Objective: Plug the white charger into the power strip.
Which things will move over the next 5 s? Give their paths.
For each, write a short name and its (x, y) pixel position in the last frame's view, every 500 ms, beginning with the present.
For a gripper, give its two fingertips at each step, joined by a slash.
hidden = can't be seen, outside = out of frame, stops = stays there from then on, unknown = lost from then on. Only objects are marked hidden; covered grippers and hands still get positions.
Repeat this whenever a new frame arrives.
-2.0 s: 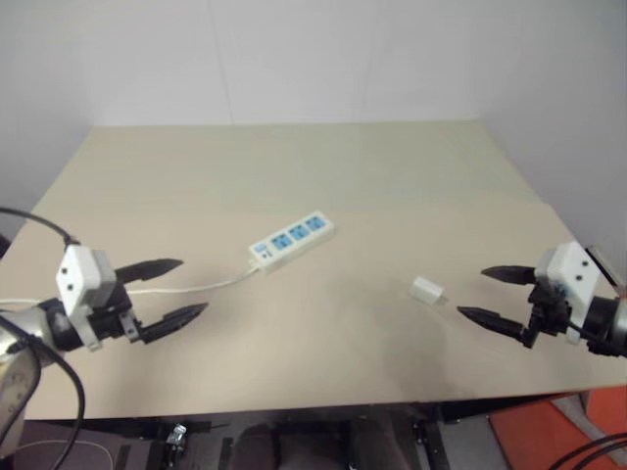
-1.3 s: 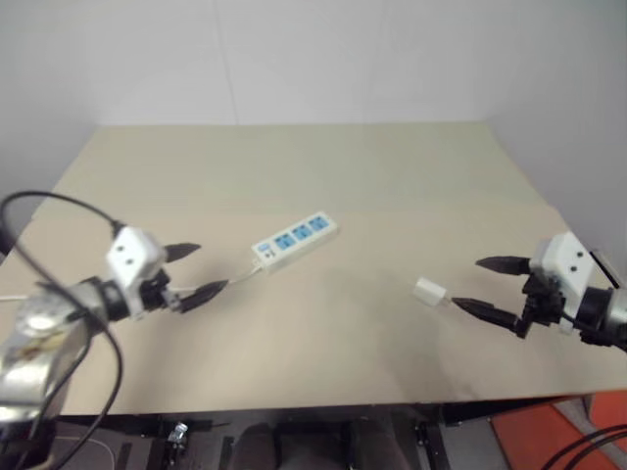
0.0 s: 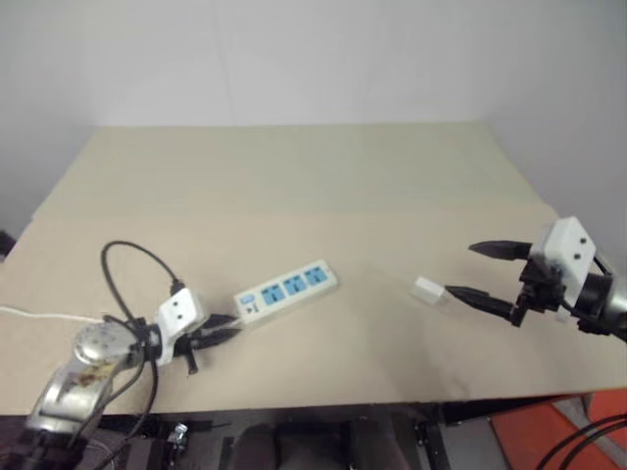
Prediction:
white power strip with blue sockets: (286, 293) (288, 292) (291, 287) (301, 289) (311, 325) (319, 328) stops
white charger: (429, 291) (429, 291) (432, 293) (432, 293) (432, 293) (433, 293) (433, 293) (433, 293) (434, 293) (380, 230) (322, 282)
left gripper: (239, 317)/(242, 329) (244, 282)/(263, 321) (261, 278)/(275, 312) (268, 283)/(282, 315) (278, 306)/(282, 348) (288, 307)/(290, 349) stops
right gripper: (468, 247)/(445, 287) (462, 244)/(439, 284) (460, 238)/(436, 278) (464, 233)/(438, 274) (450, 225)/(430, 266) (429, 221)/(406, 250) (431, 267)/(410, 294) (428, 279)/(409, 302) (428, 282)/(414, 298) (376, 217)/(362, 232) (315, 269)/(307, 286)

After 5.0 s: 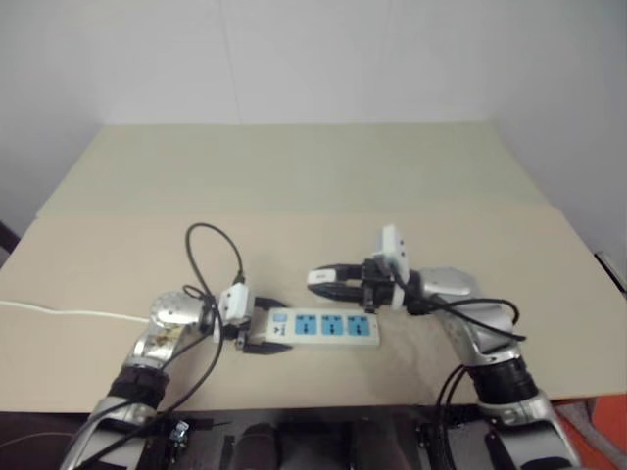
white charger: (322, 282) (306, 291) (302, 294) (299, 297) (301, 303) (307, 308) stops
right gripper: (315, 269)/(307, 286) (297, 279)/(290, 295) (294, 282)/(287, 297) (292, 284)/(284, 300) (293, 289)/(286, 305) (299, 295)/(292, 312) (300, 297)/(294, 315) (299, 298)/(293, 316) (305, 299)/(297, 321) (323, 294)/(318, 331) (350, 280)/(347, 319)

